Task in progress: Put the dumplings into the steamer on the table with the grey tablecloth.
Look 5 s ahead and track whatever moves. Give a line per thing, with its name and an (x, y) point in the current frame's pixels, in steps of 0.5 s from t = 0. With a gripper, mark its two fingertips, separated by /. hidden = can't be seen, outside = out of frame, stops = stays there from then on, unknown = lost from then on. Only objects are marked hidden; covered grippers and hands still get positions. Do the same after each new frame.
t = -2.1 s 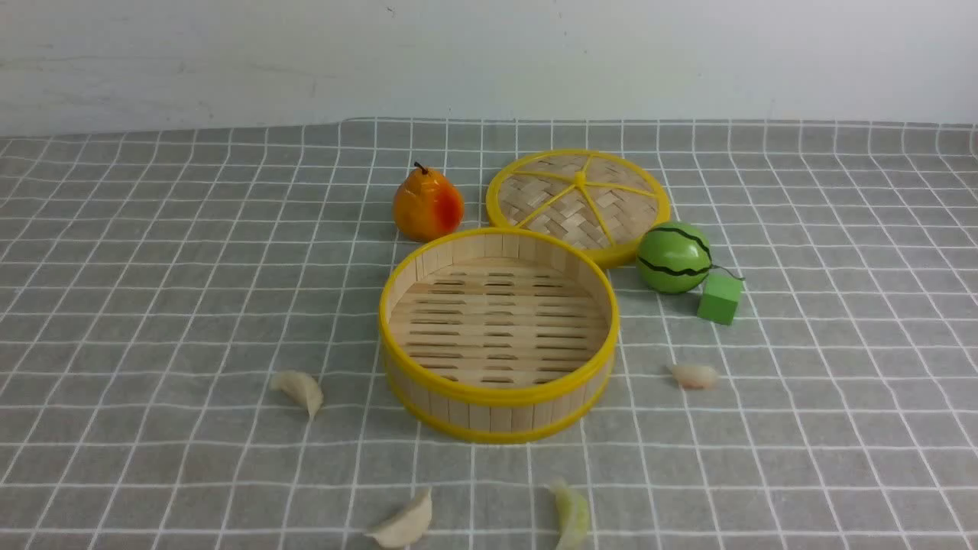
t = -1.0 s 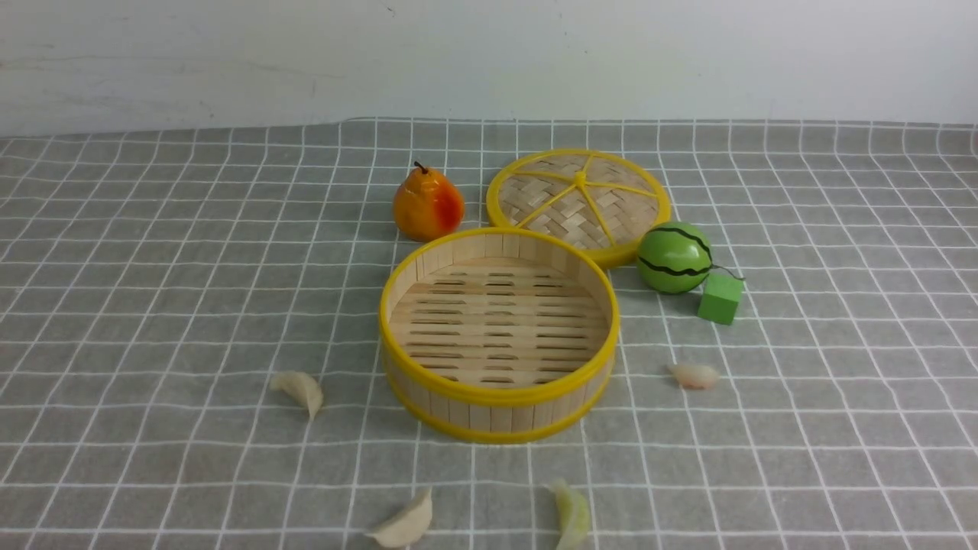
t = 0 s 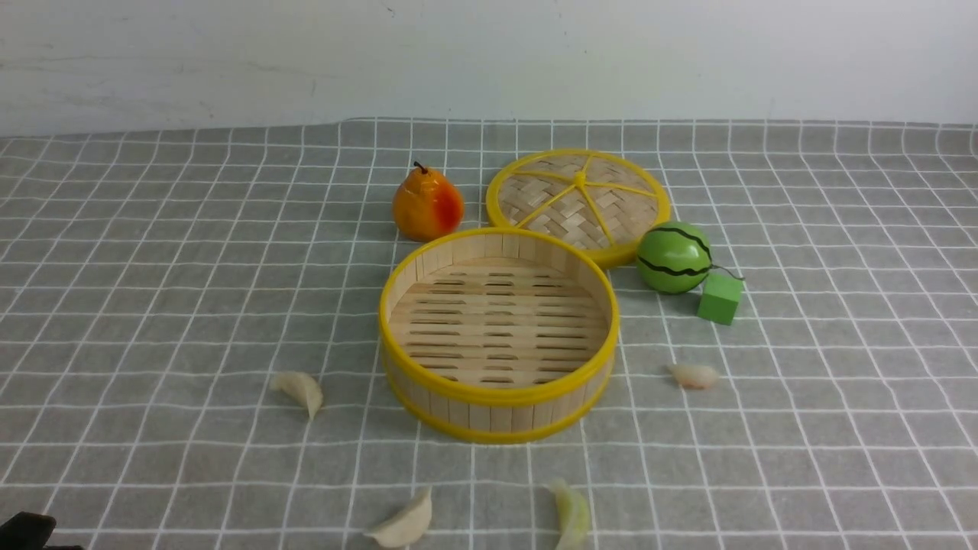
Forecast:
white dumpling: (300, 391) (300, 391) (300, 391) (300, 391) (300, 391) (305, 377) (338, 311) (494, 297) (526, 302) stops
robot's left gripper: outside/(50, 530) outside (81, 400)/(81, 400) (231, 365)/(284, 362) (269, 369)/(335, 363) (298, 390)/(321, 388) (352, 256)/(376, 257) (530, 266)/(550, 269) (514, 283)/(555, 290) (447, 115)/(518, 131) (342, 428)/(401, 469)
robot's right gripper: outside outside (923, 482)/(923, 482) (868, 542)/(870, 541) (867, 524)/(869, 521) (867, 524)/(870, 520) (863, 524)/(866, 520) (863, 525)/(866, 520) (859, 520)/(864, 515) (857, 521)/(863, 515) (846, 519)/(852, 513)

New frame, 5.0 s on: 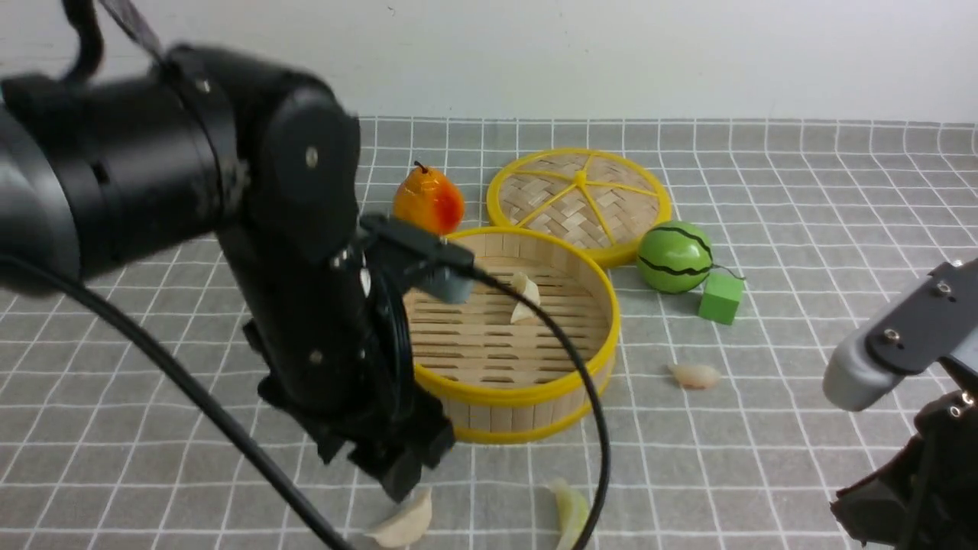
white dumpling: (403, 522) (403, 522) (388, 526) (466, 298) (457, 295) (465, 299) stops
pale green dumpling: (570, 515) (570, 515) (570, 515) (570, 515) (570, 515) (570, 515) (570, 515) (571, 515) (573, 498) (556, 445) (505, 380)
robot's left gripper: (342, 428)/(401, 469) (385, 488)/(437, 524) (392, 513)/(420, 528) (464, 290)/(495, 298) (461, 299)/(487, 302) (435, 259)/(488, 265) outside (45, 359)/(46, 359) (52, 482)/(52, 482) (54, 476)/(54, 476) (54, 472)/(54, 472)
robot's right gripper: (846, 519)/(852, 513) (842, 512)/(848, 505) (842, 511)/(848, 505) (841, 510)/(848, 502) (840, 513)/(849, 504) (833, 474)/(844, 463) (630, 469)/(633, 466) (566, 486)/(611, 452) (543, 514)/(587, 490) (501, 359)/(524, 347) (476, 358)/(499, 348)

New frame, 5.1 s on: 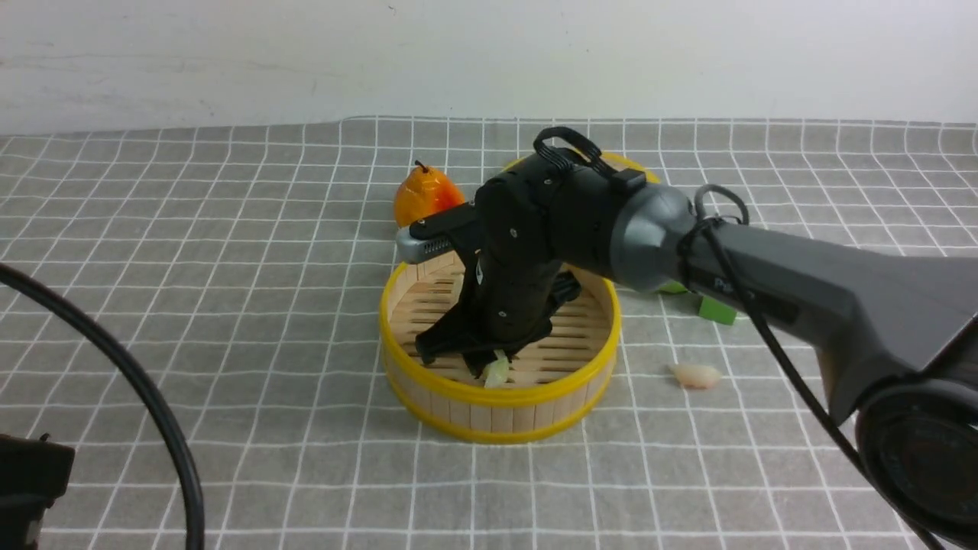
pinkish dumpling: (694, 376) (694, 376) (694, 376) hidden (674, 373) (634, 367) (568, 356) (529, 350) stops
robot's left gripper: (52, 471)/(52, 471) (47, 473)/(48, 473) (48, 467)/(49, 467) (54, 471)/(56, 471) (52, 476)/(55, 476) (32, 513)/(37, 514) (39, 498)/(46, 499) (76, 490)/(83, 492) (119, 423)/(127, 425) stops
robot's right gripper: (472, 362)/(502, 349) (569, 282)/(620, 249) (728, 353)/(764, 321) (690, 401)/(712, 365) (673, 393)/(683, 375) (681, 373)/(693, 360) (537, 331)/(553, 318) (520, 360)/(551, 343) (592, 261)/(607, 253) (775, 263)/(776, 263) (847, 306)/(848, 305)

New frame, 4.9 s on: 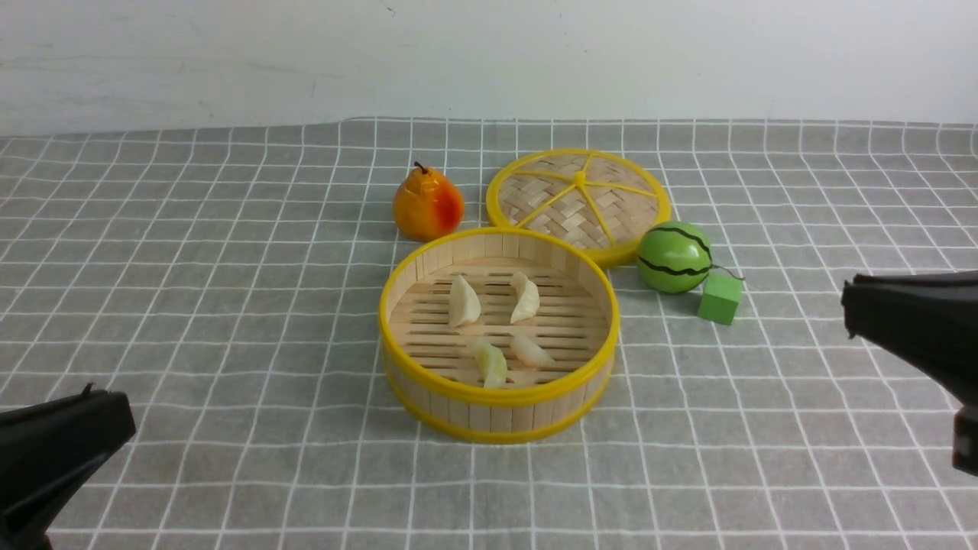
robot's left gripper: (119, 418)/(128, 420) (119, 420)/(131, 423) (118, 420)/(131, 423) (117, 420)/(132, 423) (116, 419)/(133, 423) (115, 419)/(133, 424) (71, 452)/(71, 452) outside outside stops
robot's right gripper: (847, 301)/(847, 301) (878, 332)/(879, 332) outside outside outside stops

